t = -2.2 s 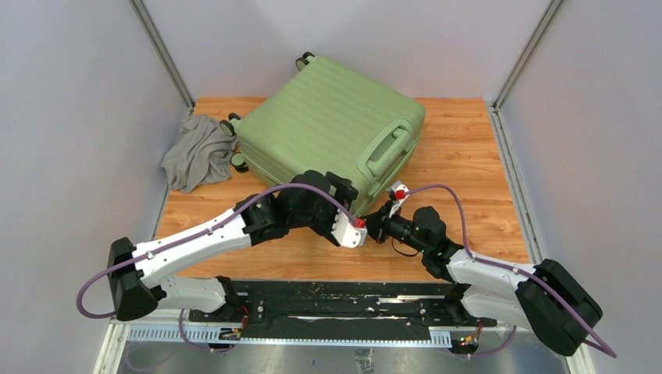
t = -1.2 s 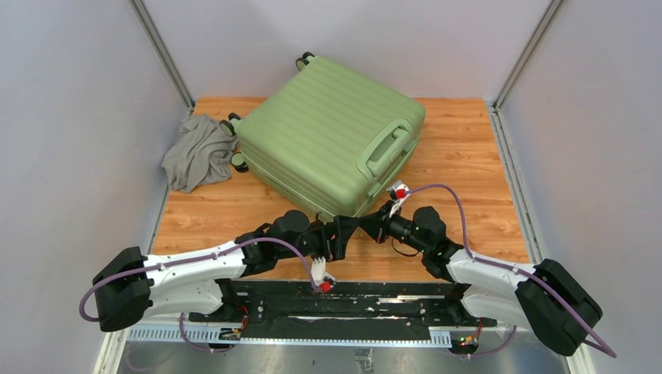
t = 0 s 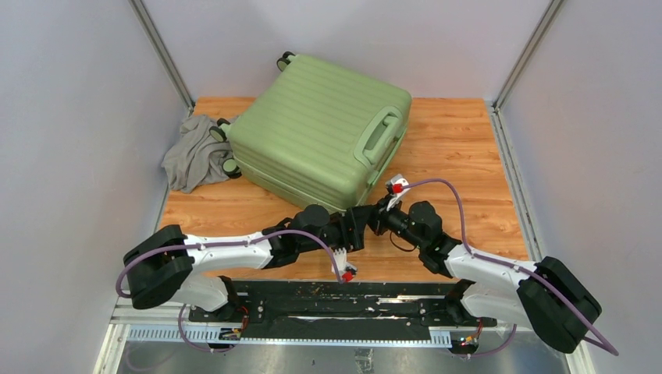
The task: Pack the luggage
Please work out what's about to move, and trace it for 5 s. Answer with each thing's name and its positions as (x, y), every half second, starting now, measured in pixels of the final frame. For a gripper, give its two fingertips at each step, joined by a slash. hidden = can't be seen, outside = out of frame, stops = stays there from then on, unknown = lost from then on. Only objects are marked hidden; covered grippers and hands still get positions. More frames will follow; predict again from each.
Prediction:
robot's left gripper: (373, 206)/(359, 212) (348, 155)/(344, 169) (318, 200)/(308, 216) (313, 195)/(312, 196) (327, 194)/(326, 195) (327, 194)/(327, 195) (321, 199)/(321, 199) (321, 209)/(321, 209) (325, 214)/(325, 214) (330, 212)/(330, 212) (331, 211)/(331, 211)
robot's right gripper: (357, 211)/(357, 211) (353, 217)/(353, 216) (351, 217)/(351, 216) (352, 217)/(352, 217) (352, 213)/(353, 213) (355, 228)/(360, 222) (366, 226)/(378, 217) (358, 214)/(363, 210) (361, 214)/(361, 214) (355, 219)/(355, 219) (364, 217)/(376, 212)

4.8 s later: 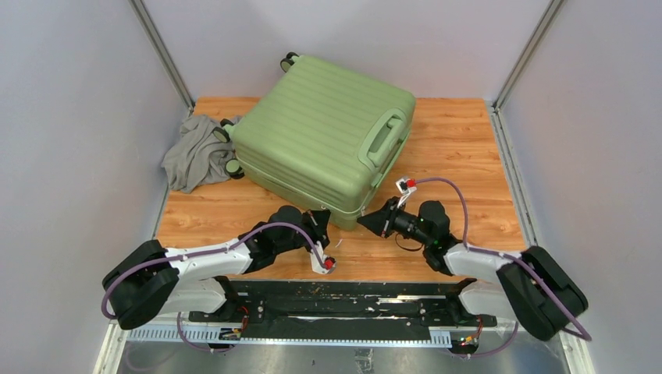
robot's left gripper: (330, 212)/(330, 212) (330, 210)/(330, 210) (329, 209)/(329, 209) (328, 205)/(328, 205) (326, 200)/(326, 200) (326, 199)/(326, 199) (325, 199)/(325, 199) (329, 208)/(328, 209) (333, 214)/(328, 225) (345, 208)/(342, 212) (348, 212)/(346, 215)
robot's right gripper: (357, 219)/(358, 218) (367, 221)/(386, 211) (359, 218)/(372, 209) (359, 215)/(367, 210) (366, 210)/(375, 205) (372, 207)/(372, 207) (370, 206)/(370, 206) (371, 210)/(371, 210) (372, 210)/(372, 210) (371, 215)/(371, 215) (364, 219)/(364, 219)

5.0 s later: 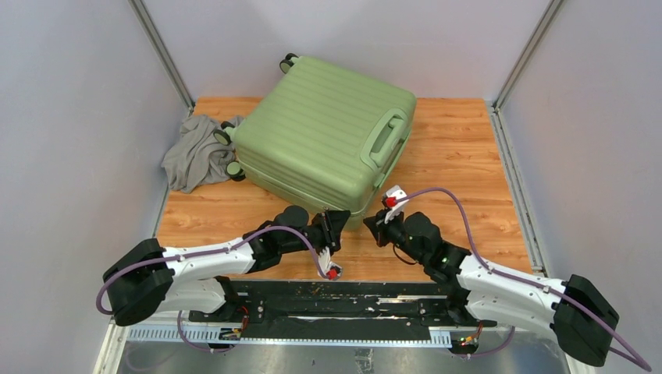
robot's left gripper: (349, 213)/(347, 215) (350, 213)/(348, 215) (323, 187)/(322, 194) (304, 208)/(304, 208) (321, 215)/(321, 215) (334, 219)/(334, 219) (242, 147)/(251, 170) (212, 124)/(225, 152) (218, 116)/(230, 143) (227, 130)/(232, 146) (239, 150)/(247, 165)
robot's right gripper: (363, 220)/(363, 220) (355, 225)/(355, 225) (352, 225)/(352, 225) (353, 225)/(353, 225) (352, 226)/(352, 226) (350, 226)/(350, 226) (351, 225)/(351, 225) (352, 224)/(352, 224) (353, 224)/(353, 224) (355, 225)/(355, 225) (354, 230)/(354, 230)

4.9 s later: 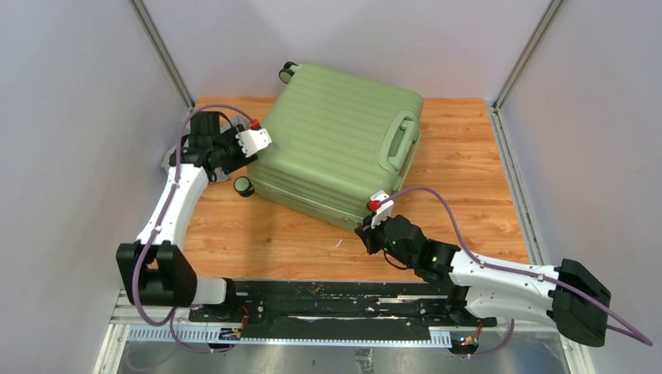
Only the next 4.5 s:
green hard-shell suitcase: (332, 144) (340, 148) (344, 148) (346, 146) (346, 146) (342, 137) (336, 138) stops
robot's left gripper: (235, 146)/(242, 161) (243, 157)/(252, 171) (249, 159)/(260, 172) (243, 153)/(264, 173) (209, 144)/(235, 161) (205, 161)/(231, 176) (198, 161)/(228, 175) (208, 179)/(236, 186) (227, 180)/(251, 183) (241, 184)/(267, 191)
robot's right gripper: (354, 230)/(354, 230) (358, 232)/(366, 227) (372, 208)/(400, 199) (432, 151)/(461, 159) (425, 152)/(438, 157) (417, 126)/(417, 126) (447, 128)/(473, 141) (462, 183)/(490, 197) (457, 190)/(485, 201) (438, 200)/(467, 203)

